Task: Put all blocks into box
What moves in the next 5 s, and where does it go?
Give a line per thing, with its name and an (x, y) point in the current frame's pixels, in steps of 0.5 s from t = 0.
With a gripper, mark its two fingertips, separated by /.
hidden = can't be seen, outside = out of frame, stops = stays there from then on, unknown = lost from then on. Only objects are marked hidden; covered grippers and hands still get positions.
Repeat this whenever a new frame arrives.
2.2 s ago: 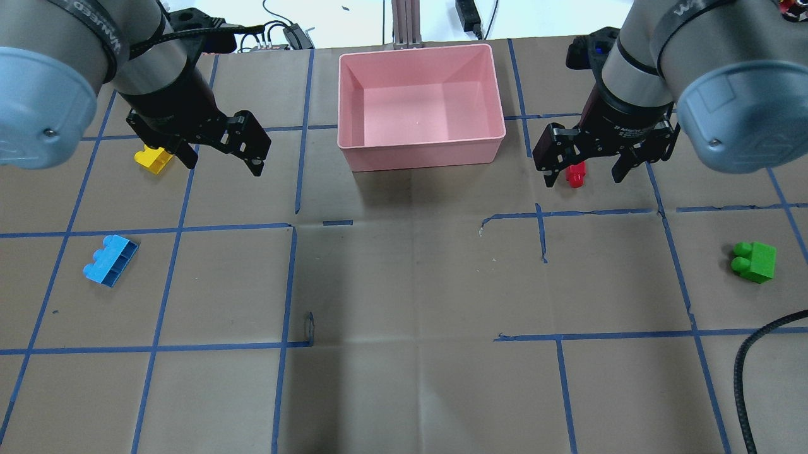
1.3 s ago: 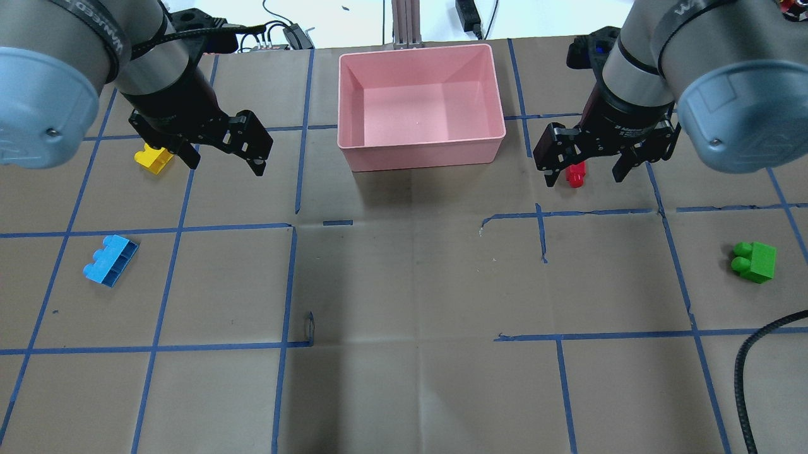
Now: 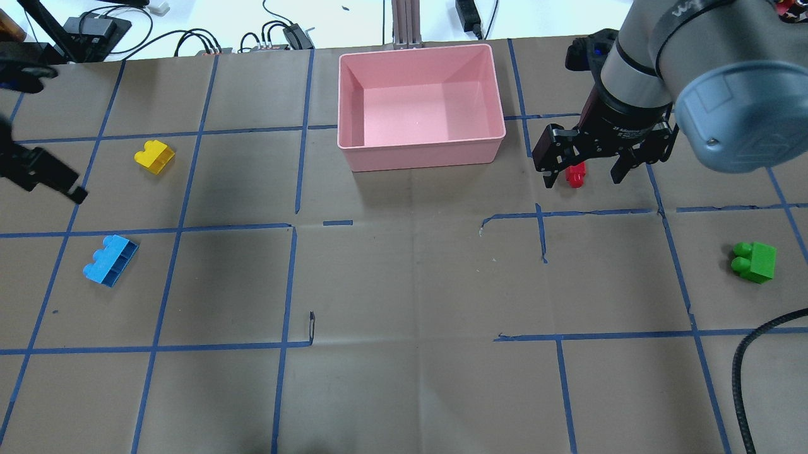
blue block: (111, 260) (111, 260) (111, 260) (111, 260) (111, 260) (111, 260) (111, 260) (111, 260) (109, 258) (92, 241) (110, 185)
robot's left gripper: (37, 188)/(83, 200) (1, 218)/(35, 239) (29, 219)/(60, 239) (71, 225)/(102, 242) (92, 236)/(123, 253) (101, 240)/(131, 256) (102, 239)/(132, 256) (103, 244)/(131, 258) (111, 250)/(131, 261) (94, 236)/(116, 248) (76, 173)/(99, 186)
robot's right gripper: (548, 183)/(610, 180) (555, 191)/(617, 188) (652, 185)/(714, 182) (741, 176)/(805, 174) (746, 217)/(803, 214) (742, 234)/(796, 233) (743, 245)/(794, 246) (737, 251)/(788, 252) (734, 251)/(784, 253) (731, 254)/(781, 255) (733, 259)/(776, 260)

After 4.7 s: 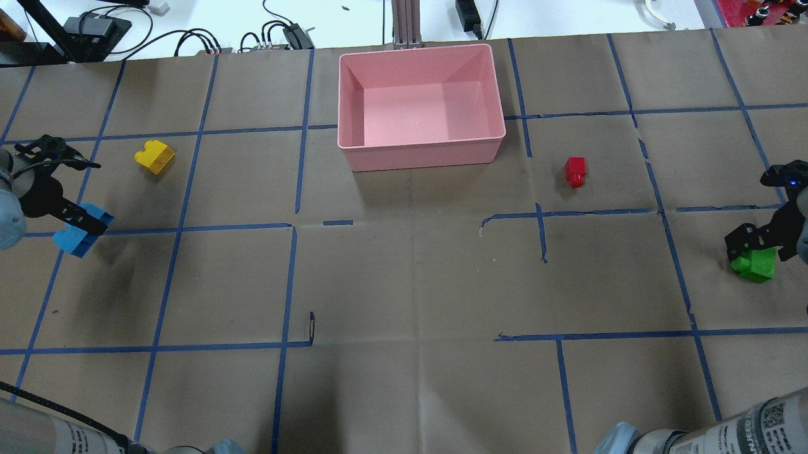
blue block: (82, 230) (129, 154) (203, 90) (303, 67) (341, 85) (378, 103) (393, 110) stops
green block: (754, 261) (756, 261) (762, 253) (755, 212) (703, 139) (651, 65) (570, 46) (473, 58) (440, 82) (450, 113) (451, 115)
robot's left gripper: (83, 218)/(106, 230) (89, 140)/(114, 152) (193, 72)/(222, 77) (313, 55)/(343, 54) (370, 77)/(398, 73) (362, 70)/(405, 63) (271, 44)/(316, 38) (150, 55)/(193, 61) (91, 89)/(124, 104) (106, 118)/(134, 136) (131, 133)/(158, 150)
robot's right gripper: (731, 256)/(779, 257) (735, 262)/(770, 263) (737, 259)/(771, 260) (752, 213)/(788, 211) (750, 121)/(788, 114) (652, 52)/(685, 39) (519, 54)/(547, 44) (426, 67)/(452, 58) (411, 52)/(440, 41) (409, 49)/(449, 33) (463, 41)/(509, 29)

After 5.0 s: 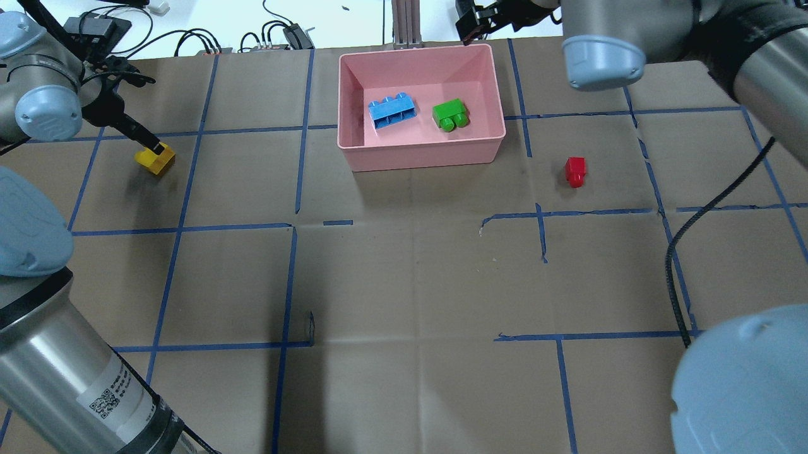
yellow block: (154, 156) (154, 156) (156, 157) (151, 146) (151, 100) (217, 59) (328, 68) (371, 88) (363, 120) stops
red block: (576, 172) (576, 172) (576, 172) (576, 172) (576, 172) (579, 173) (586, 169) (607, 111) (593, 43) (496, 38) (439, 63)
robot's left gripper: (132, 134)/(159, 151) (140, 147)/(166, 162) (144, 151)/(169, 165) (145, 148)/(163, 158) (131, 97)/(152, 107) (204, 58)/(231, 62) (314, 69)/(343, 67) (356, 88)/(386, 85) (340, 70)/(384, 65) (267, 58)/(317, 56) (211, 108)/(267, 111)
robot's right gripper: (471, 41)/(518, 29) (550, 88)/(598, 83) (557, 144)/(602, 142) (559, 160)/(603, 159) (559, 163)/(600, 163) (567, 173)/(593, 173) (574, 173)/(590, 172) (592, 116)/(610, 114) (578, 45)/(596, 39) (480, 38)/(496, 32) (418, 70)/(434, 62)

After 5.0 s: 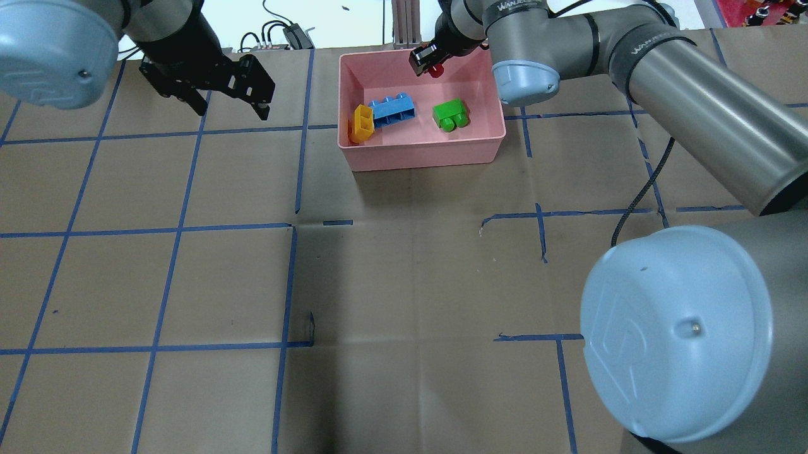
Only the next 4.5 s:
red block: (434, 66) (433, 81) (398, 142) (381, 144) stops
robot's left gripper: (209, 112)/(265, 115) (195, 139)/(252, 145) (193, 143)/(250, 149) (186, 135)/(244, 143) (183, 135)/(242, 143) (186, 139)/(244, 145) stops
robot's right gripper: (417, 71)/(434, 63) (408, 77)/(444, 59) (408, 75)/(445, 57) (435, 73)/(477, 56) (492, 97)/(552, 84) (521, 199)/(592, 191) (532, 227)/(600, 218) (538, 221)/(607, 211) (543, 216)/(613, 208) (544, 215)/(613, 208)

